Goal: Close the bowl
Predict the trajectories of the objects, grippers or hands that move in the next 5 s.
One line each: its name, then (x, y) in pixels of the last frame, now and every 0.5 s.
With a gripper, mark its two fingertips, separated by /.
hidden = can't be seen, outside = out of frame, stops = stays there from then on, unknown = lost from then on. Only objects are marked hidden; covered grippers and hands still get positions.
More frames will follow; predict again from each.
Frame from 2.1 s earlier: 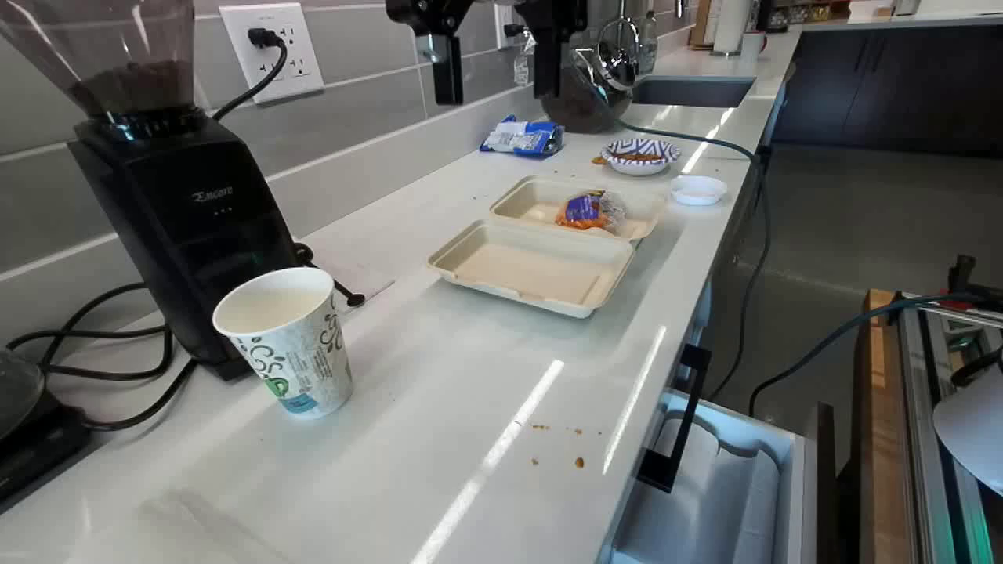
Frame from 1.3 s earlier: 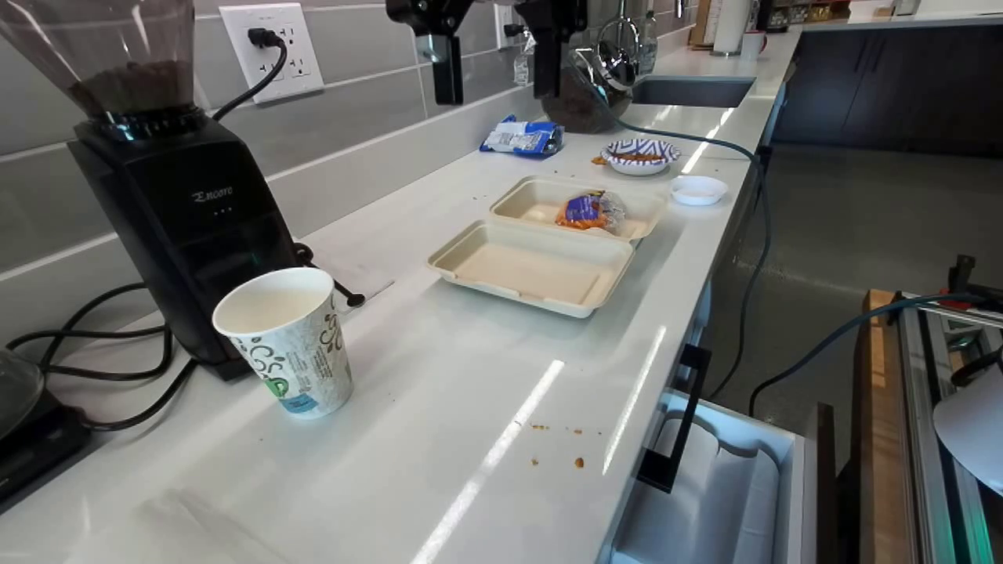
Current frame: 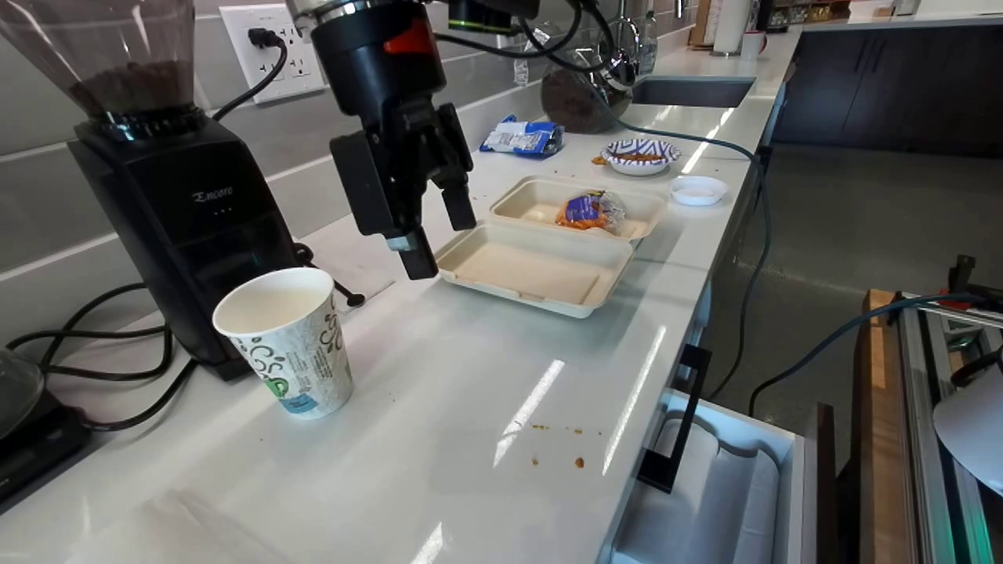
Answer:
gripper: (465, 228)/(431, 273) (440, 193)/(439, 241) (435, 203)/(468, 251) (430, 209)/(474, 258) (427, 233)/(499, 269) (459, 271)/(544, 293) (473, 284)/(557, 304) (480, 297)/(559, 317) (478, 302)/(553, 323) (477, 297)/(550, 315) (474, 272)/(546, 287)

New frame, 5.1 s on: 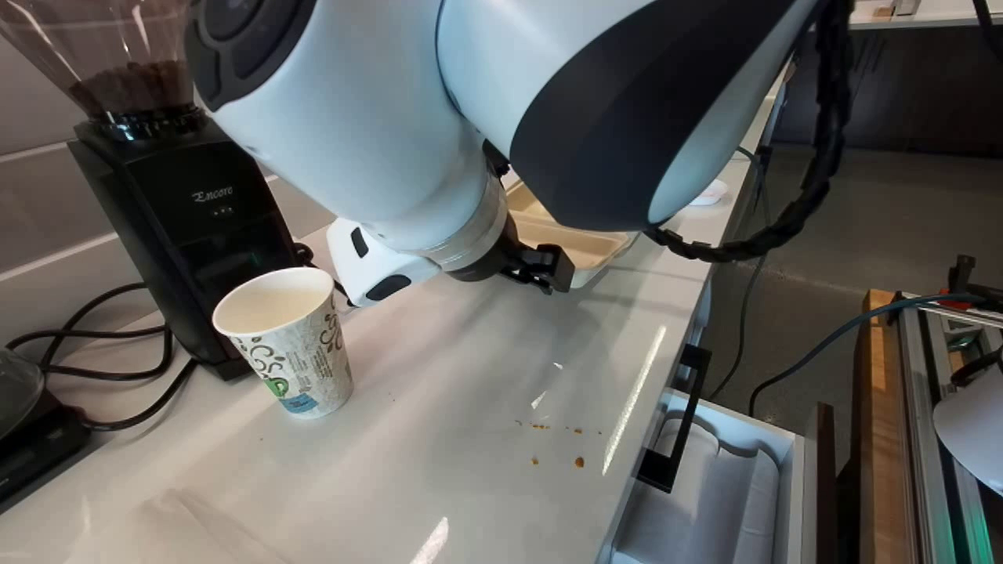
beige clamshell takeout container: (550, 226) (555, 213) (561, 200) (566, 187) (572, 174) (576, 164) (577, 160) (575, 163) (575, 162) stops
purple and orange snack packet: hidden hidden hidden (599, 190) (605, 183) (607, 178) (607, 175) stops
gripper: (473, 268)/(544, 283) (464, 230)/(534, 244) (463, 200)/(532, 211) (476, 183)/(540, 193) (486, 155)/(548, 162) (501, 123)/(559, 128) (505, 116)/(563, 121) (499, 127)/(557, 135) (499, 127)/(557, 135) (504, 108)/(560, 113) (507, 123)/(561, 125)

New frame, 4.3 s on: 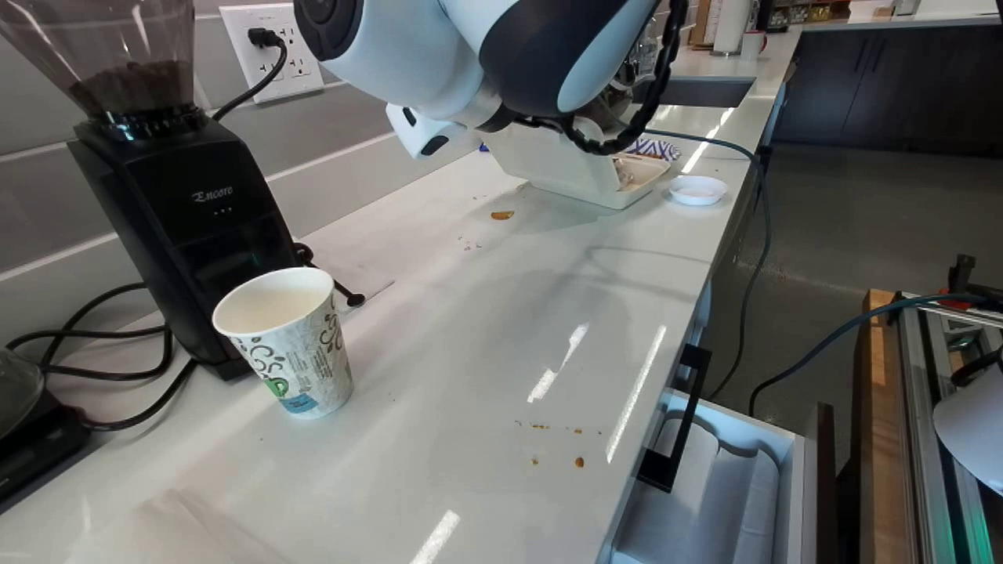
beige clamshell takeout container: (575, 160) (578, 156) (581, 153) (583, 150) (588, 146) (589, 146) (593, 146) (595, 148) (597, 152) (598, 160) (592, 166)
gripper: (499, 115)/(557, 122) (509, 119)/(564, 122) (494, 105)/(548, 108) (499, 91)/(553, 93) (508, 99)/(560, 99) (539, 60)/(588, 62) (577, 61)/(624, 65) (601, 75)/(642, 89) (621, 77)/(652, 101) (635, 99)/(656, 131) (637, 117)/(651, 152)

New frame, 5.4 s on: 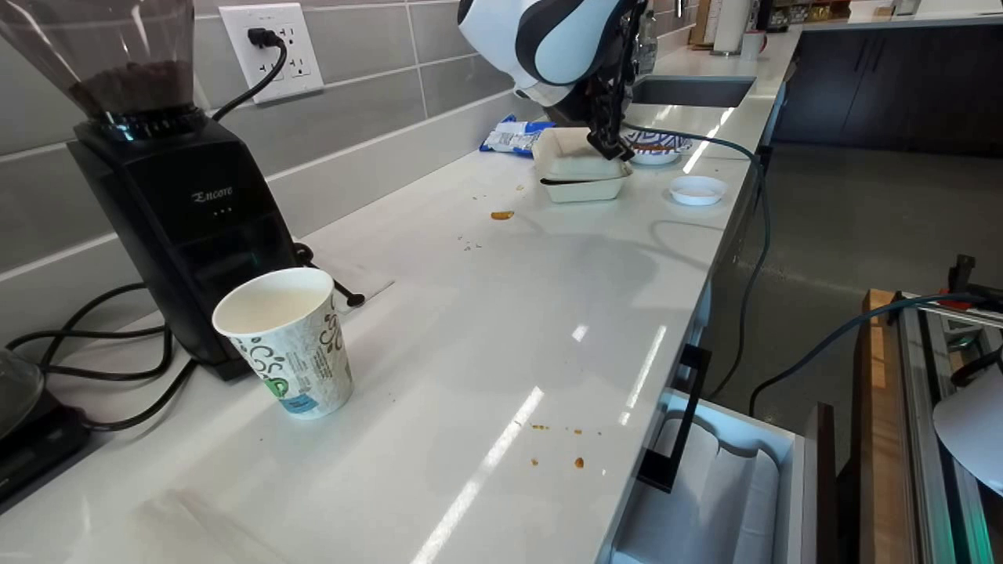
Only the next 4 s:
gripper: (619, 119)/(628, 154) (603, 114)/(609, 150) (612, 89)/(615, 125) (619, 62)/(616, 99) (648, 28)/(637, 67) (672, 15)/(657, 53) (690, 22)/(674, 51) (665, 28)/(650, 54) (656, 35)/(642, 60)

